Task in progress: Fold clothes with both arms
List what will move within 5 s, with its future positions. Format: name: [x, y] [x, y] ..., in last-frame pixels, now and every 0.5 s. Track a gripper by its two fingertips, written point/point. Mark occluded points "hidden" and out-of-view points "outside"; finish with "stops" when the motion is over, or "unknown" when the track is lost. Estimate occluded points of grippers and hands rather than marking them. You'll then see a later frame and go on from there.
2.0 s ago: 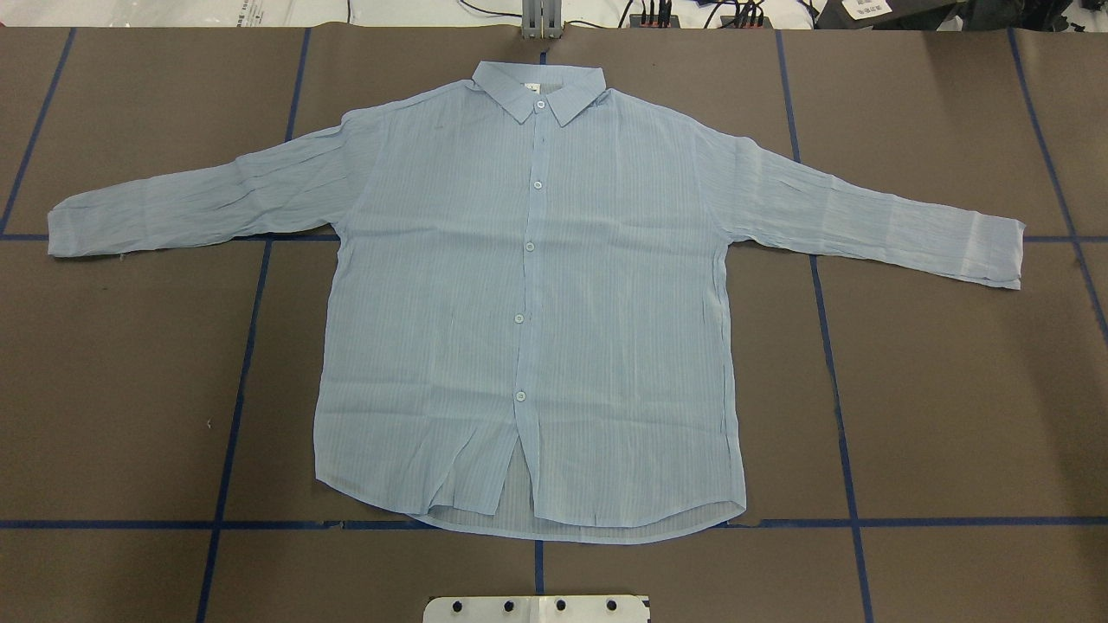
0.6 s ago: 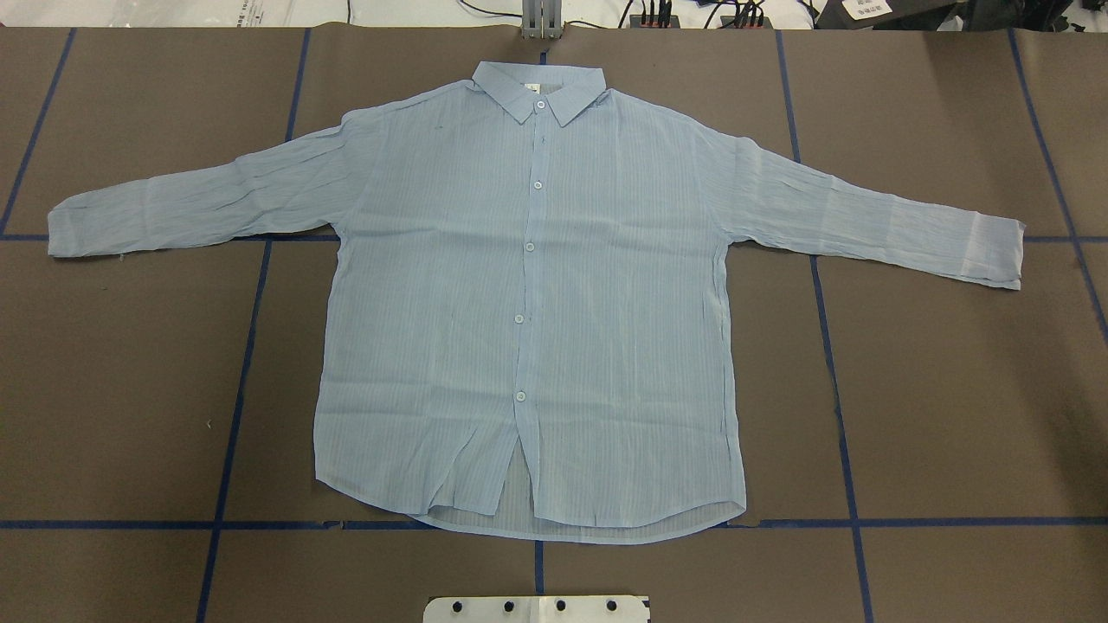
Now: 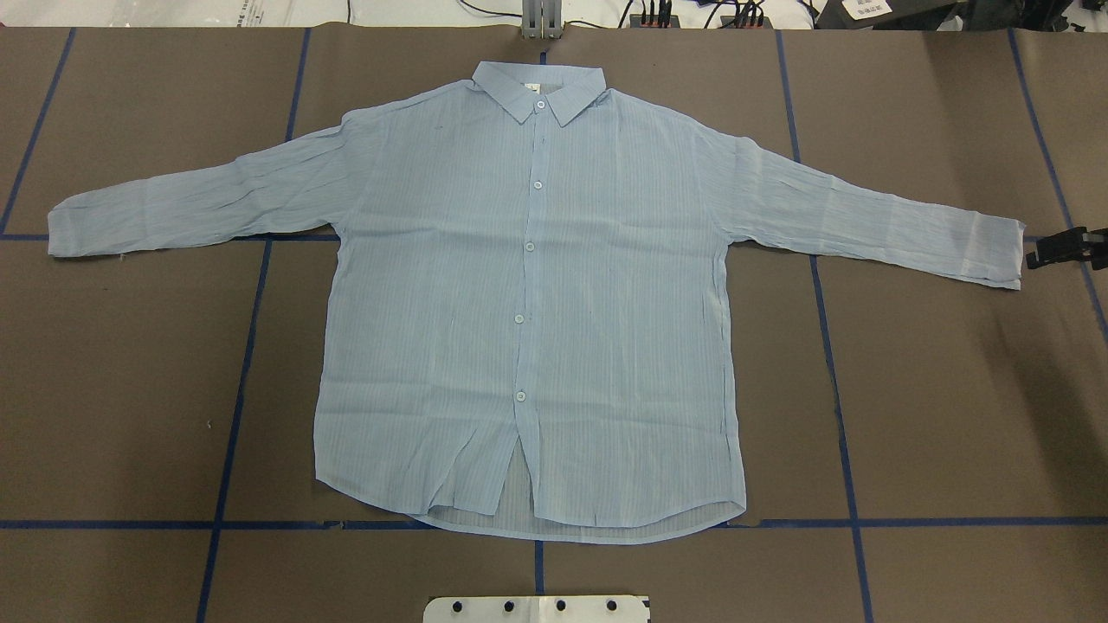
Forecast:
light blue button-up shirt: [532, 294] [532, 294] [532, 294] [532, 294] [531, 294] [524, 294] [514, 295] [506, 297] [499, 298] stops
robot's right gripper: [1030, 264]/[1089, 264] [992, 274]/[1047, 275] [988, 269]/[1018, 270] [992, 264]/[998, 264] [986, 252]/[987, 252] [932, 200]/[934, 200] [777, 174]/[778, 174] [636, 168]/[637, 168] [519, 188]/[520, 188] [463, 212]/[466, 211] [412, 226]/[464, 218]

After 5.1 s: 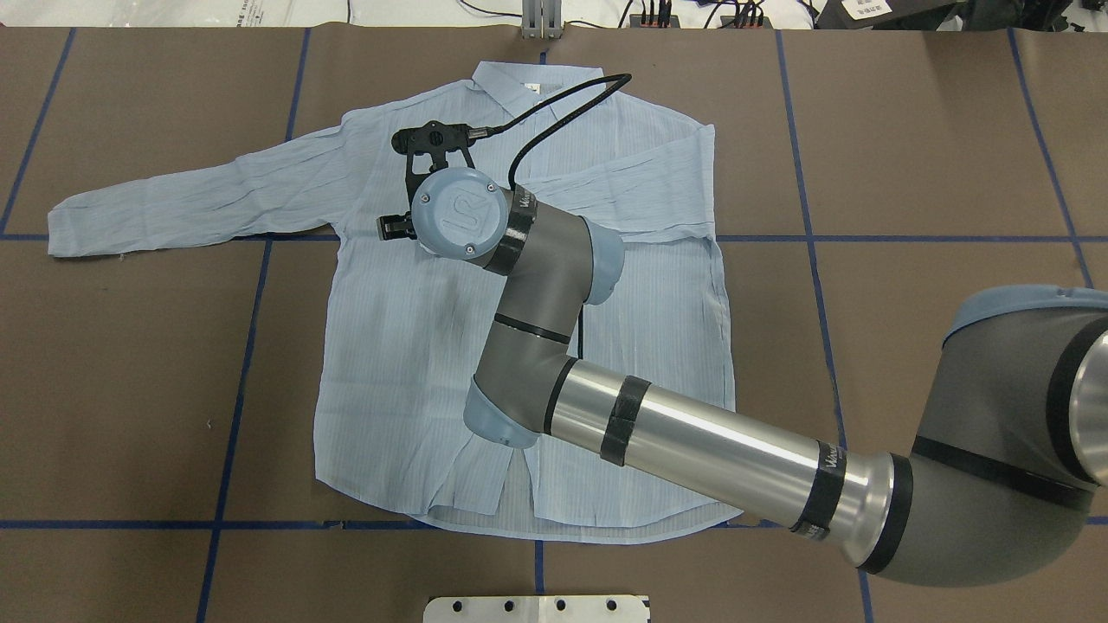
robot's left gripper: outside outside outside outside outside/[10, 220] [19, 224]/[63, 229] [40, 237]/[78, 242] [45, 246]/[79, 250] [54, 251]/[73, 253] [76, 234]/[77, 234] [136, 180]/[137, 180]
robot's right gripper: [410, 226]/[472, 218] [502, 183]/[565, 182] [709, 135]/[774, 126] [911, 114]/[972, 96] [959, 123]/[1019, 106] stops

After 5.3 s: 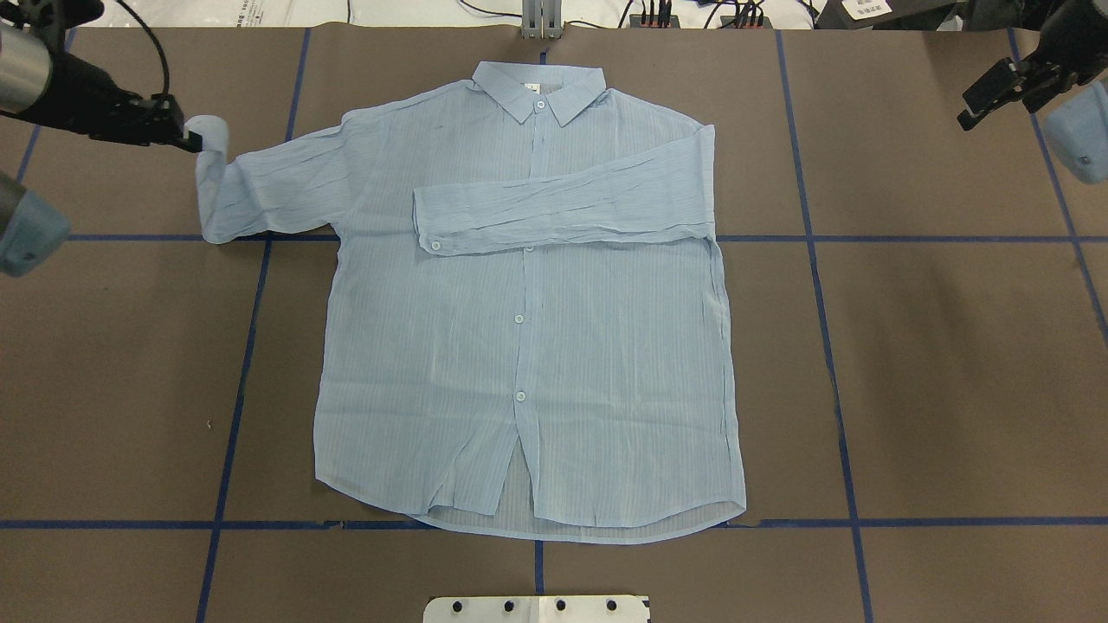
light blue button-up shirt: [507, 301] [524, 307] stops
robot's left gripper: [207, 148]/[208, 148] [399, 166]/[400, 165] [513, 179]/[514, 178] [559, 222]/[560, 221] [595, 280]/[616, 271] [589, 302]/[649, 280] [524, 322]/[586, 310] [422, 347]/[485, 343] [328, 392]/[391, 390] [291, 426]/[354, 425] [297, 455]/[348, 454]
robot's right gripper: [964, 125]/[1024, 109] [964, 126]/[1025, 110] [965, 128]/[1025, 112] [965, 129]/[1025, 113] [965, 129]/[1026, 113] [961, 129]/[1022, 114] [898, 169]/[963, 162] [819, 284]/[886, 286] [805, 387]/[876, 394] [784, 438]/[856, 447] [781, 444]/[853, 452]

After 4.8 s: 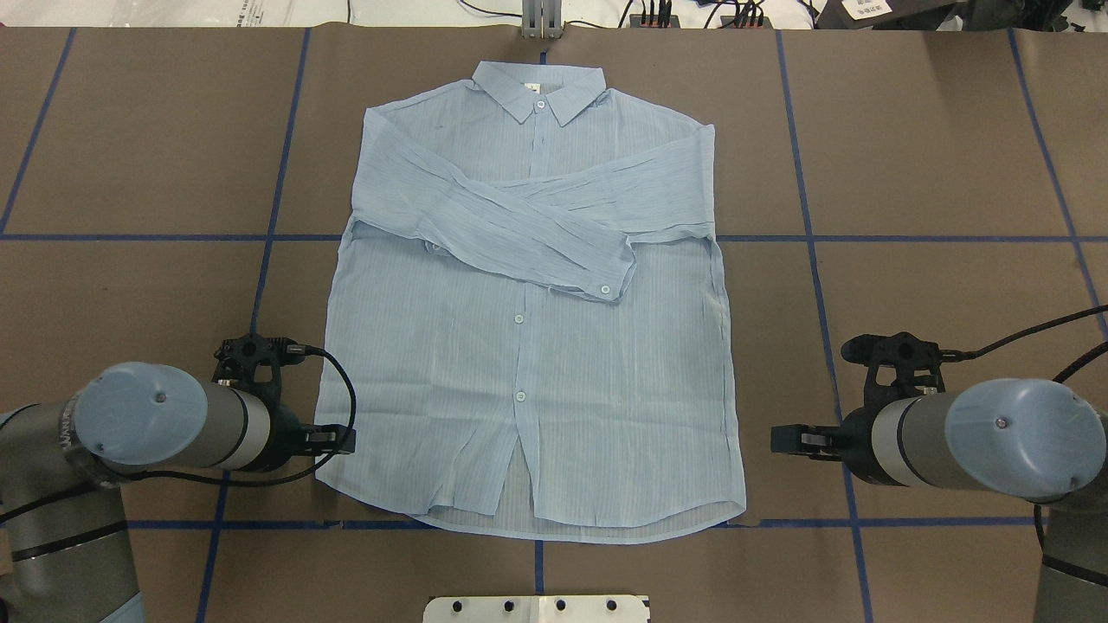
light blue button-up shirt: [532, 311] [532, 311] [532, 311] [532, 311] [533, 311] [535, 311] [535, 311] [535, 311] [539, 344] [543, 382] [547, 419]
robot's left gripper: [291, 444]/[350, 444] [311, 470]/[344, 470] [326, 473]/[328, 473] [329, 473]/[329, 473] [333, 475]/[334, 475] [340, 477]/[340, 477] [340, 478]/[340, 478] [339, 478]/[340, 478] [339, 480]/[339, 480] [322, 502]/[322, 502] [276, 621]/[276, 621]
robot's right gripper: [781, 444]/[853, 452] [781, 445]/[853, 453] [780, 449]/[852, 457] [769, 459]/[840, 469] [745, 475]/[805, 485] [727, 483]/[776, 490] [716, 494]/[757, 499] [720, 497]/[751, 501] [736, 497]/[737, 497] [763, 523]/[763, 523] [832, 589]/[833, 589]

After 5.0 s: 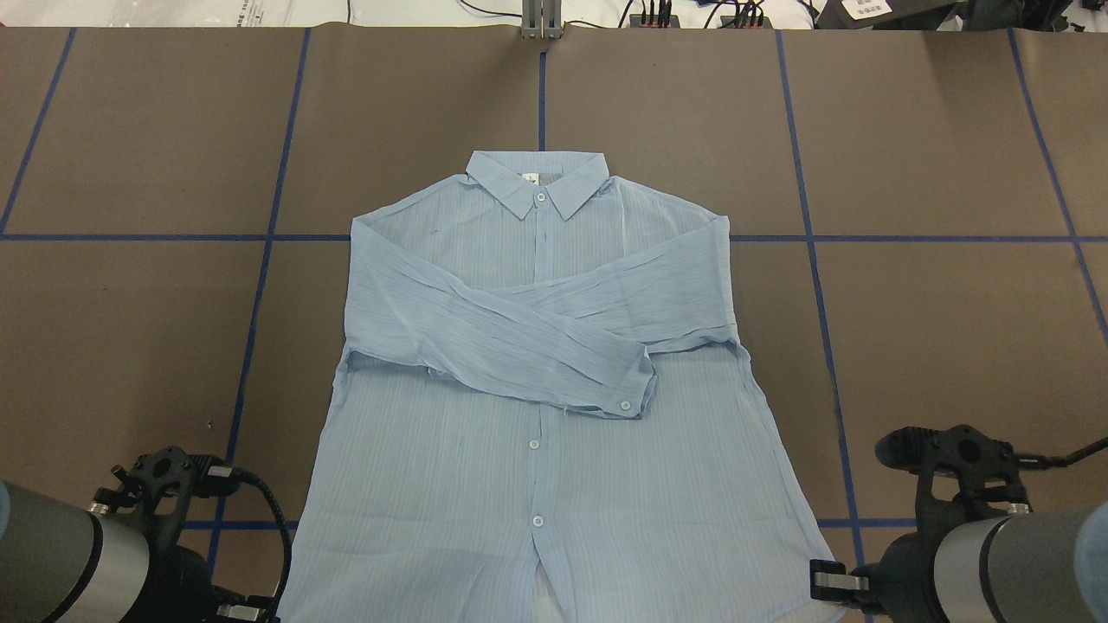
light blue button-up shirt: [547, 419] [549, 400] [551, 308] [548, 304] [546, 301] stops
robot's left gripper: [276, 619]/[277, 619] [328, 481]/[328, 481] [336, 304]/[337, 304] [350, 228]/[351, 228] [365, 211]/[365, 211] [371, 207]/[371, 207] [362, 193]/[363, 193] [359, 196]/[359, 195] [326, 211]/[369, 214] [290, 277]/[347, 281] [319, 356]/[376, 353]
robot's right gripper: [831, 589]/[832, 589] [802, 478]/[803, 478] [788, 308]/[788, 308] [734, 231]/[734, 232] [722, 220]/[722, 220] [730, 214]/[731, 214] [745, 198]/[745, 198] [735, 219]/[737, 219] [720, 205]/[771, 212] [723, 196]/[787, 203] [721, 196]/[785, 203]

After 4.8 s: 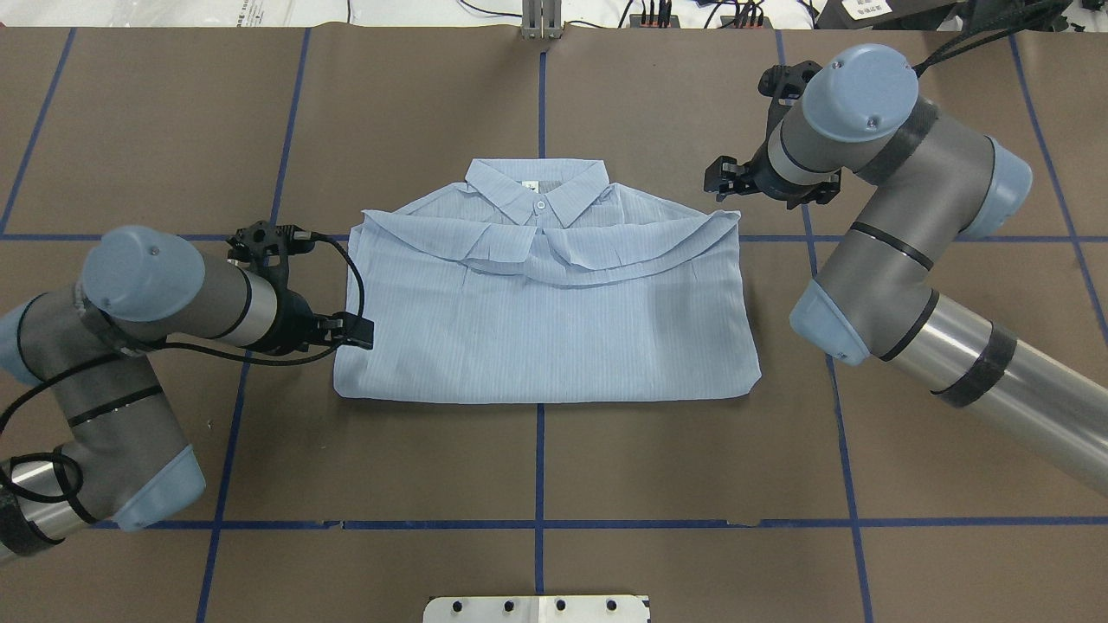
light blue button-up shirt: [545, 294] [545, 294] [535, 298] [494, 308] [430, 297] [401, 278] [385, 257] stops
robot's left gripper: [310, 340]/[369, 339] [337, 372]/[378, 369] [360, 385]/[361, 385] [272, 358]/[273, 358] [217, 226]/[218, 226] [253, 127]/[254, 127] [235, 76]/[254, 80] [197, 81]/[255, 92] [195, 87]/[254, 96] stops
robot's right gripper: [721, 196]/[786, 203] [720, 196]/[784, 202] [719, 196]/[783, 203] [713, 203]/[777, 209] [693, 198]/[757, 205] [672, 193]/[737, 200] [648, 191]/[713, 200] [557, 199]/[618, 220] [510, 208]/[565, 235] [500, 211]/[549, 237] [499, 224]/[545, 248]

